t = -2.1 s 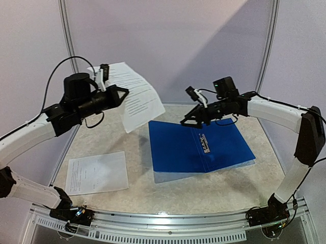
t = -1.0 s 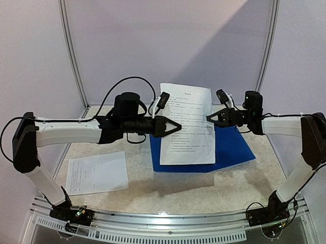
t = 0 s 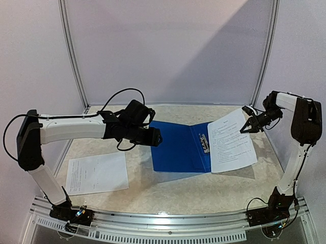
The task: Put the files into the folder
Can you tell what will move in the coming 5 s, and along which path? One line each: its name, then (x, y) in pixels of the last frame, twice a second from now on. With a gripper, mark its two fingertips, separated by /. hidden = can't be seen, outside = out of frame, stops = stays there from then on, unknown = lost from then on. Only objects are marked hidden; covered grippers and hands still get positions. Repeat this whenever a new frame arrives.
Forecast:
densely printed white sheet: (231, 142) (232, 146) (231, 147) (229, 147) (227, 142) (225, 141) (224, 142) stops
robot's left gripper: (149, 139)/(162, 140) (147, 140)/(159, 141) (146, 141)/(158, 143) (146, 144)/(158, 146) (146, 144)/(158, 146) (146, 145)/(158, 147) (145, 145)/(157, 148) (127, 140)/(140, 144) (113, 156)/(127, 159) (104, 168)/(119, 167) (90, 155)/(104, 150)
robot's right gripper: (241, 132)/(241, 132) (242, 142)/(242, 142) (241, 140)/(241, 140) (240, 139)/(240, 139) (236, 134)/(236, 135) (232, 132)/(232, 132) (231, 134)/(234, 136) (234, 128)/(240, 129) (228, 132)/(234, 131) (173, 149)/(176, 140) (135, 187)/(135, 176)

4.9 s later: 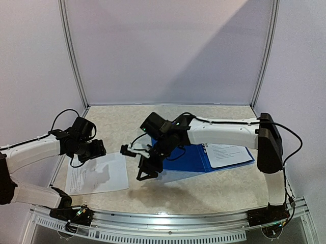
sparsely printed white sheet: (97, 173) (97, 173) (97, 173) (96, 172) (95, 172) (95, 172) (95, 172) (95, 172) (96, 177) (95, 184) (95, 184)
robot's left gripper: (91, 156)/(105, 151) (90, 153)/(103, 147) (92, 159)/(105, 153) (92, 158)/(105, 152) (93, 159)/(106, 153) (91, 160)/(104, 155) (90, 148)/(103, 143) (98, 148)/(110, 143) (116, 157)/(127, 155) (114, 166)/(126, 164) (86, 174)/(99, 165)
robot's right gripper: (138, 180)/(140, 169) (137, 195)/(134, 187) (130, 190)/(127, 181) (126, 185)/(125, 182) (130, 188)/(130, 188) (148, 212)/(144, 201) (151, 207)/(147, 193) (155, 185)/(154, 170) (158, 163)/(158, 149) (155, 163)/(155, 150) (125, 163)/(130, 152)

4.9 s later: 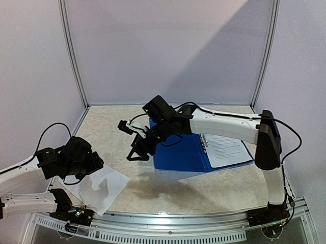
sparsely printed white sheet: (95, 184) (95, 184) (96, 183) (96, 182) (97, 179) (100, 137) (165, 103) (229, 118) (230, 137) (227, 142) (225, 144)
robot's left gripper: (89, 169)/(103, 162) (85, 183)/(97, 173) (89, 185)/(100, 176) (89, 185)/(100, 175) (88, 183)/(99, 174) (73, 151)/(83, 140) (76, 146)/(90, 138) (85, 141)/(99, 135) stops
robot's right gripper: (129, 159)/(133, 147) (123, 181)/(132, 173) (120, 181)/(130, 176) (116, 183)/(123, 180) (121, 180)/(121, 180) (116, 153)/(116, 153) (198, 103)/(198, 103) (250, 125)/(250, 125) (247, 142)/(247, 142) (245, 148)/(245, 149) (244, 150)/(244, 150)

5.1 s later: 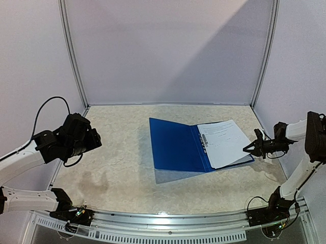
sparsely printed white sheet: (225, 144) (224, 144) (224, 144) (224, 144) (224, 145) (224, 145) (224, 145) (224, 145) (224, 145) (220, 151) (208, 159)
blue folder with metal clip: (198, 146) (198, 146) (198, 146) (198, 146) (198, 146) (198, 146) (198, 146) (198, 146) (199, 145) (194, 151) (180, 159)
robot's left gripper: (85, 143)/(99, 137) (85, 143)/(99, 137) (85, 143)/(100, 138) (86, 144)/(101, 139) (86, 144)/(101, 139) (100, 147)/(115, 144) (135, 151)/(148, 149) (152, 154)/(163, 150) (162, 152)/(165, 150) (156, 158)/(156, 158) (136, 168)/(136, 168)
robot's right gripper: (244, 150)/(244, 150) (243, 150)/(243, 150) (243, 150)/(243, 151) (241, 151)/(242, 153) (242, 150)/(246, 153) (246, 150)/(253, 152) (247, 143)/(255, 145) (245, 144)/(252, 145) (244, 146)/(250, 148) (242, 145)/(248, 147) (228, 150)/(233, 149)

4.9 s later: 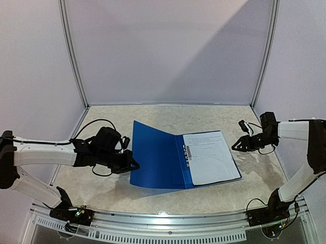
sparsely printed white sheet: (209, 158) (201, 161) stops
blue folder with metal clip: (181, 159) (173, 161) (171, 161) (170, 160) stops
robot's left gripper: (139, 167)/(139, 167) (129, 169)/(129, 169) (126, 167)/(126, 167) (123, 158)/(131, 157) (128, 108)/(142, 108) (160, 139)/(171, 141) (167, 148)/(177, 150) (173, 148)/(181, 149) (173, 148)/(179, 148) (175, 147)/(180, 147) (175, 146)/(179, 145)
robot's right gripper: (232, 148)/(237, 148) (215, 157)/(219, 155) (210, 159)/(212, 157) (211, 162)/(213, 161) stops

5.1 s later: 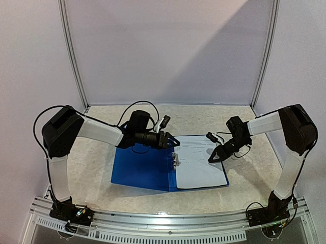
robot's left gripper: (175, 144)/(179, 144) (182, 129)/(188, 129) (180, 143)/(186, 143) (180, 142)/(185, 143) stops
robot's right gripper: (210, 162)/(211, 161) (210, 162)/(211, 161) (211, 162)/(213, 160) (205, 141)/(208, 138) (201, 153)/(204, 149) (181, 152)/(182, 147) (176, 153)/(177, 149) (176, 156)/(176, 154) (176, 155)/(176, 154) (175, 156)/(175, 156) (178, 160)/(178, 159)

